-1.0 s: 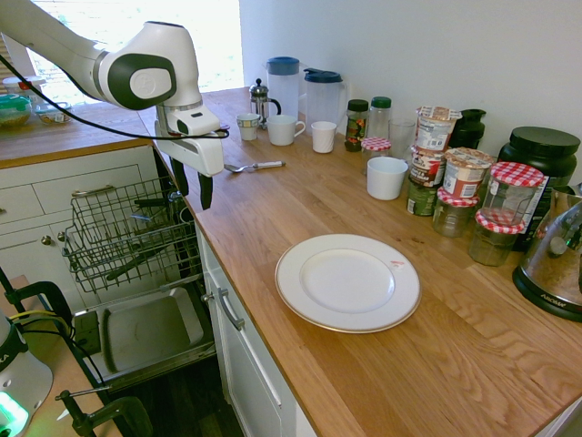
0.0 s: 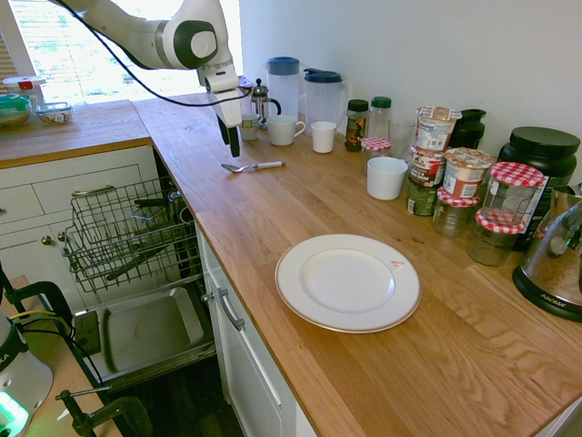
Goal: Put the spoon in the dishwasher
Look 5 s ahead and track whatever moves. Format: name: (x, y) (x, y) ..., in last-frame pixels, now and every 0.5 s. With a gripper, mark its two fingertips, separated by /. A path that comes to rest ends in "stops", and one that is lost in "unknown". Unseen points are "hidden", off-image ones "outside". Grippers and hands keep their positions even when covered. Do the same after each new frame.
metal spoon: (252, 167) (252, 167) (252, 167) (252, 167) (252, 167) (252, 167) (234, 157) (187, 137) (141, 152) (125, 171) (118, 194)
gripper: (237, 155)/(229, 143) (252, 165)/(246, 155) (252, 172)/(247, 162) (250, 173)/(245, 163) (251, 172)/(248, 165) (252, 170)/(250, 167) (244, 157)/(244, 157) (184, 138)/(184, 138) (139, 155)/(139, 154) (128, 171)/(128, 171) (116, 193)/(116, 192)

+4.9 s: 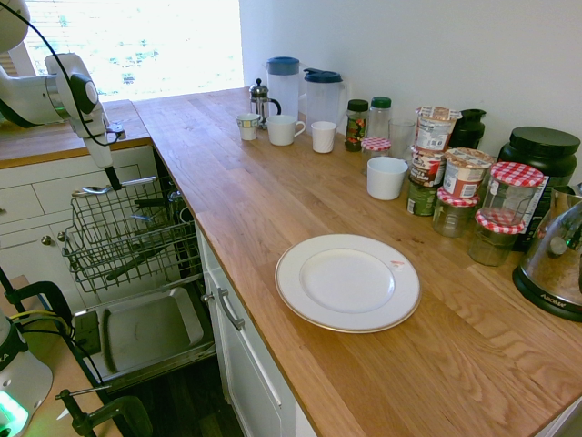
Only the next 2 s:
metal spoon: (118, 186) (118, 216) (121, 239) (125, 245) (127, 257)
gripper: (118, 186)/(118, 185) (116, 220)/(116, 220) (121, 243)/(121, 242) stops

